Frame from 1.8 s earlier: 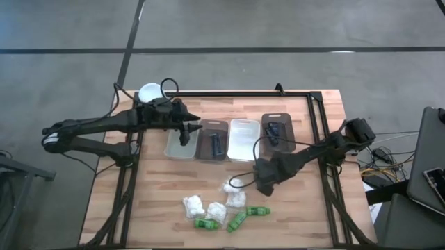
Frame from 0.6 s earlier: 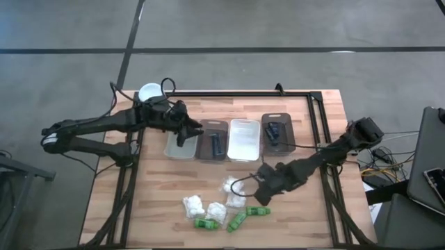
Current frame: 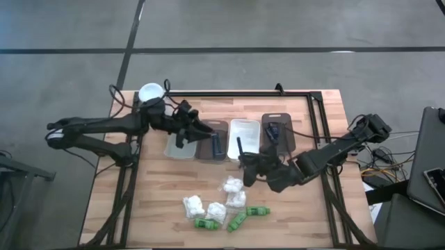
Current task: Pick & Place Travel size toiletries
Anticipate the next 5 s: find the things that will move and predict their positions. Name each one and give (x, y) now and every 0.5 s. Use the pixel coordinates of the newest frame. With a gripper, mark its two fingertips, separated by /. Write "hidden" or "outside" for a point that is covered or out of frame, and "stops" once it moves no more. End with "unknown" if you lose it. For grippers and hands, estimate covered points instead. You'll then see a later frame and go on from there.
dark blue razor: (241, 150) (239, 147) (238, 147) (238, 148) (239, 149) (240, 150) (240, 151) (239, 150) (238, 152) (235, 149) (228, 143)
robot's left gripper: (213, 130)/(211, 135) (229, 145)/(226, 150) (241, 145)/(239, 152) (239, 148)/(238, 153) (237, 146)/(236, 152) (239, 137)/(238, 144) (237, 145)/(235, 151) (238, 143)/(237, 149) (241, 145)/(238, 151) (241, 150)/(241, 151) (235, 143)/(235, 144)

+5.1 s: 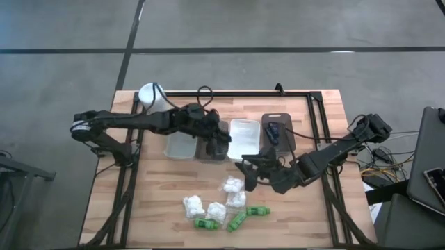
dark blue razor: (227, 142) (213, 141) (209, 143) stops
robot's left gripper: (231, 137)/(231, 139) (214, 131)/(215, 131) (211, 132)/(215, 134) (209, 150)/(208, 156) (193, 178)/(192, 184) (188, 186)/(186, 193) (188, 186)/(186, 193) (192, 196)/(189, 202) (203, 220)/(199, 227) (204, 219)/(201, 231) (203, 222)/(199, 237)
robot's right gripper: (235, 163)/(242, 156) (246, 155)/(255, 150) (245, 156)/(255, 151) (245, 167)/(254, 161) (255, 193)/(262, 186) (262, 213)/(269, 204) (263, 222)/(264, 207) (266, 221)/(270, 205) (269, 224)/(276, 209) (267, 223)/(276, 208) (266, 223)/(277, 209)

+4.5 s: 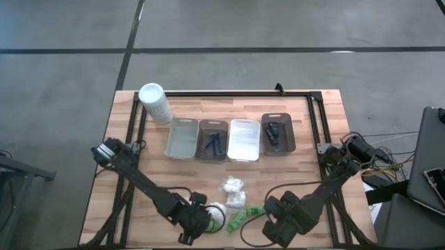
small green bottle: (206, 224) (208, 229) (209, 234) (211, 237) (211, 237) (211, 237) (207, 230) (190, 198) (185, 166) (184, 133) (186, 140)
robot's left gripper: (204, 219)/(201, 231) (203, 222)/(199, 237) (203, 221)/(200, 236) (204, 224)/(200, 239) (208, 229)/(202, 244) (209, 232)/(203, 245) (205, 232)/(203, 240) (189, 204)/(192, 211) (178, 147)/(184, 149) (181, 136)/(186, 136) (184, 138)/(192, 140)

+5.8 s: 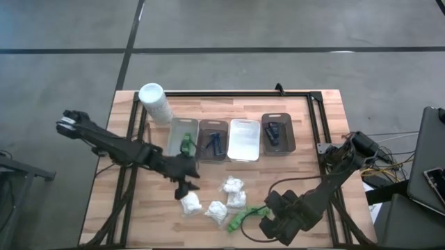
bag of white cotton balls: (190, 203) (190, 203) (190, 202) (190, 200) (190, 199) (190, 197) (190, 190) (196, 181) (207, 173) (217, 166) (222, 165)
robot's left gripper: (200, 178)/(200, 189) (191, 201)/(185, 213) (190, 206)/(187, 218) (188, 218)/(187, 227) (186, 209)/(187, 216) (186, 208)/(187, 210) (184, 198)/(184, 198) (188, 181)/(188, 181) (199, 169)/(199, 169) (210, 165)/(210, 165) (214, 166)/(214, 166)
robot's right gripper: (262, 220)/(273, 207) (263, 220)/(274, 208) (263, 220)/(274, 207) (263, 220)/(274, 207) (264, 221)/(275, 208) (265, 220)/(275, 207) (261, 215)/(271, 201) (236, 190)/(242, 174) (226, 175)/(232, 157) (222, 170)/(227, 153) (224, 167)/(228, 156)

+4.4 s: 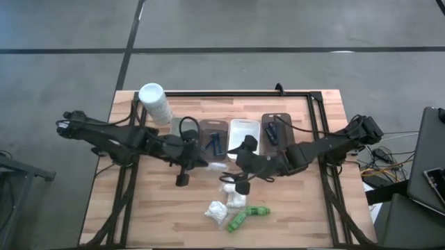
bag of white cotton balls: (216, 167) (221, 166) (225, 162) (230, 149) (234, 135) (241, 127) (243, 128) (245, 130) stops
robot's left gripper: (208, 164)/(208, 164) (214, 167)/(214, 167) (216, 162)/(216, 162) (214, 152)/(214, 156) (199, 145)/(200, 153) (191, 145)/(192, 152) (191, 146)/(192, 152) (192, 148)/(192, 155) (198, 163)/(196, 170) (211, 187)/(207, 193) (218, 187)/(215, 193)
robot's right gripper: (222, 171)/(227, 153) (224, 167)/(228, 155) (225, 166)/(226, 161) (229, 159)/(229, 159) (236, 137)/(236, 137) (241, 129)/(241, 129) (246, 128)/(249, 127) (252, 124)/(258, 120) (247, 147)/(253, 141) (254, 169)/(261, 163) (254, 177)/(264, 167)

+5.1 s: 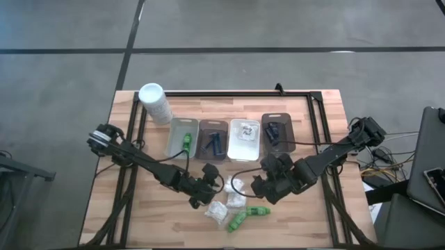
bag of white cotton balls: (233, 185) (233, 185) (235, 183) (236, 179) (229, 172) (226, 175) (224, 180) (226, 178) (234, 165) (243, 153) (248, 143)
robot's left gripper: (220, 186)/(217, 191) (222, 187)/(219, 192) (224, 186)/(222, 189) (227, 180)/(227, 181) (228, 172)/(228, 172) (224, 167)/(224, 167) (215, 179)/(215, 179) (218, 181)/(218, 181) (230, 165)/(230, 165) (240, 143)/(240, 143) (241, 140)/(241, 140)
robot's right gripper: (254, 177)/(264, 167) (254, 177)/(265, 167) (254, 176)/(264, 167) (254, 176)/(262, 169) (254, 188)/(261, 180) (254, 178)/(263, 172) (248, 188)/(254, 183) (246, 189)/(252, 181) (245, 191)/(253, 183) (254, 165)/(254, 169) (249, 149)/(247, 152)

